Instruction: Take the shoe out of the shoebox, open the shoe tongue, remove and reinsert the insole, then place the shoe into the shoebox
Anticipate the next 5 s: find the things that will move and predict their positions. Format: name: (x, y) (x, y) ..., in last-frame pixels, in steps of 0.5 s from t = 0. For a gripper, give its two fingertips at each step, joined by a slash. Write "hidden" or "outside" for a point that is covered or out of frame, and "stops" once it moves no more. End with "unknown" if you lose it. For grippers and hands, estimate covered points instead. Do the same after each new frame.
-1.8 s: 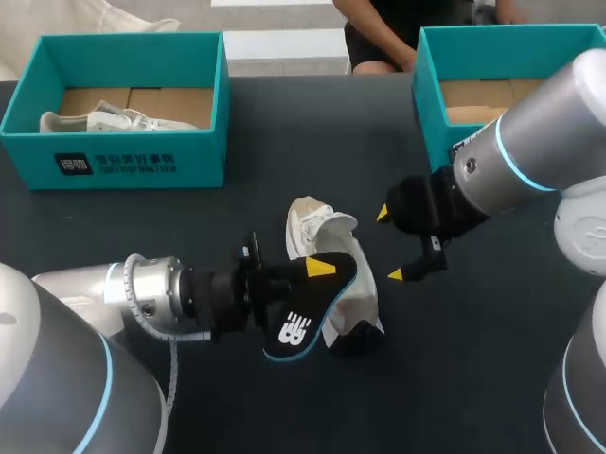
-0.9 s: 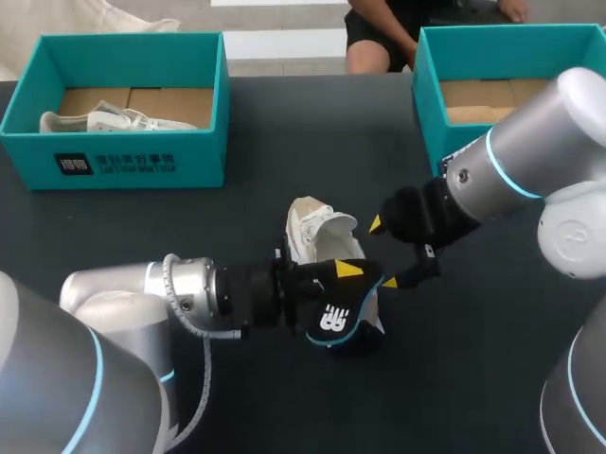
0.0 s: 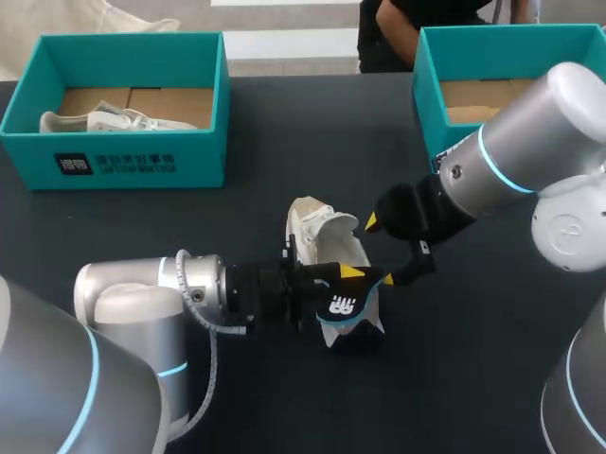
black insole with blue edge: (347, 292) (345, 289) (343, 285) (342, 281) (341, 278) (339, 275) (339, 272) (340, 271) (341, 269) (338, 260) (337, 255)
robot's left gripper: (363, 280)/(364, 283) (355, 274)/(355, 277) (351, 271)/(351, 276) (354, 259)/(355, 278) (353, 275)/(354, 289) (348, 285)/(348, 289) (344, 273)/(345, 277) (346, 267)/(348, 285) (349, 287)/(349, 290) (347, 276)/(347, 279) (346, 266)/(348, 279)

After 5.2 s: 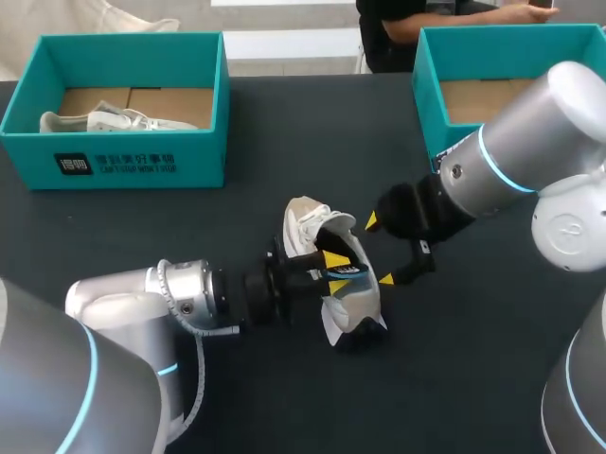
robot's left gripper: (349, 266)/(351, 278) (352, 281)/(353, 285) (346, 270)/(346, 274) (351, 266)/(353, 281) (346, 276)/(347, 290) (346, 286)/(346, 289) (351, 277)/(351, 281) (351, 257)/(352, 287) (344, 244)/(347, 280) (333, 229)/(336, 269) (335, 204)/(322, 255)

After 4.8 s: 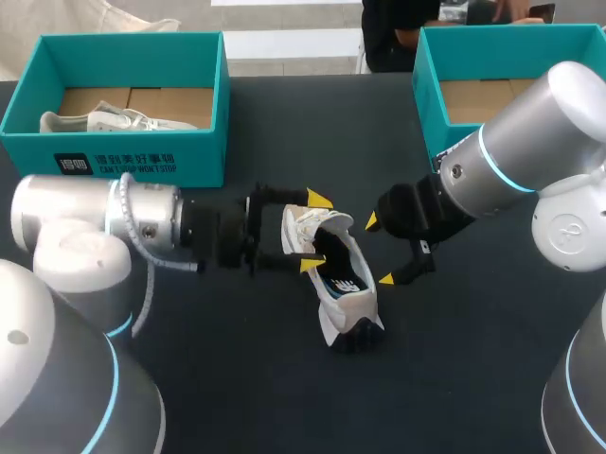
robot's left gripper: (331, 212)/(325, 260) (339, 195)/(314, 246) (337, 198)/(296, 239) (339, 209)/(290, 238) (333, 226)/(309, 237) (340, 260)/(339, 261) (339, 281)/(338, 281) (343, 297)/(342, 298) (342, 290)/(342, 291) (345, 312)/(344, 312) (350, 288)/(349, 288)
robot's right gripper: (384, 283)/(371, 236) (404, 276)/(390, 230) (439, 251)/(420, 206) (469, 222)/(446, 176) (473, 221)/(450, 174) stops

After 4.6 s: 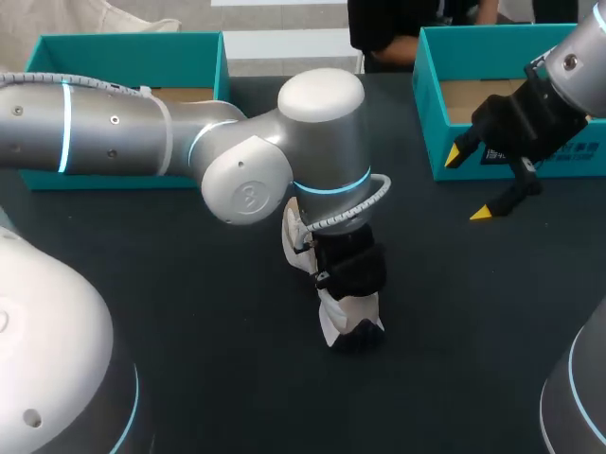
robot's left gripper: (348, 311)/(348, 311) (348, 284)/(347, 284) (345, 284)/(345, 284) (346, 256)/(339, 259) (357, 254)/(314, 267) (362, 253)/(314, 268) (355, 237)/(317, 251) (341, 248)/(328, 253) (343, 252)/(329, 258) (342, 244)/(329, 256) (350, 230)/(322, 270)

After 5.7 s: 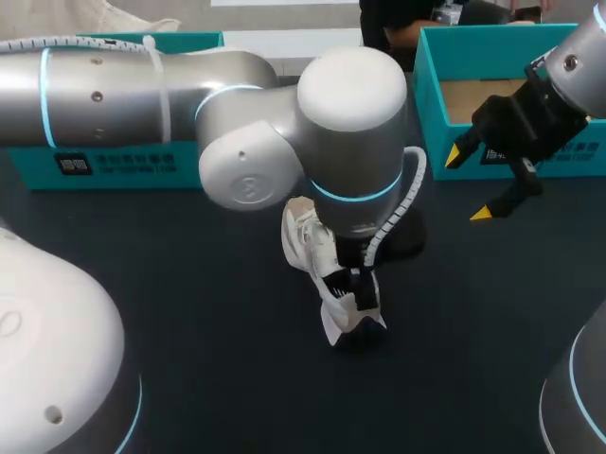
black insole with blue edge: (336, 270) (336, 270) (336, 270) (334, 269) (324, 244) (307, 196) (286, 157) hidden hidden hidden hidden
white and beige sneaker: (334, 273) (334, 273) (334, 273) (332, 271) (324, 245) (307, 195) (288, 156) (246, 116) (172, 75) (121, 51) (108, 44)
robot's left gripper: (356, 271)/(363, 309) (358, 289)/(373, 327) (355, 305)/(369, 344) (359, 330)/(364, 342) (350, 317)/(354, 325) (324, 250)/(327, 258) (306, 225)/(308, 233) (238, 177)/(236, 183) (145, 128)/(141, 134) (81, 101)/(76, 106) (80, 101)/(76, 107)

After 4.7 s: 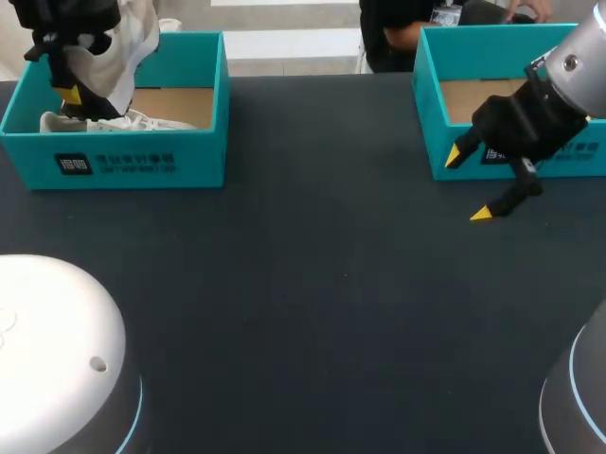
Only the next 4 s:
white and beige sneaker: (112, 47) (106, 42) (90, 29) (74, 16) (76, 15) (78, 13) (84, 18) (92, 27) (101, 36)
robot's left gripper: (81, 101)/(77, 107) (69, 94)/(64, 99) (51, 75)/(46, 79) (38, 62)/(33, 66) (38, 54)/(33, 57) (23, 44)/(16, 47) (19, 36)/(10, 36) (25, 44)/(16, 43) (25, 45)/(16, 44)

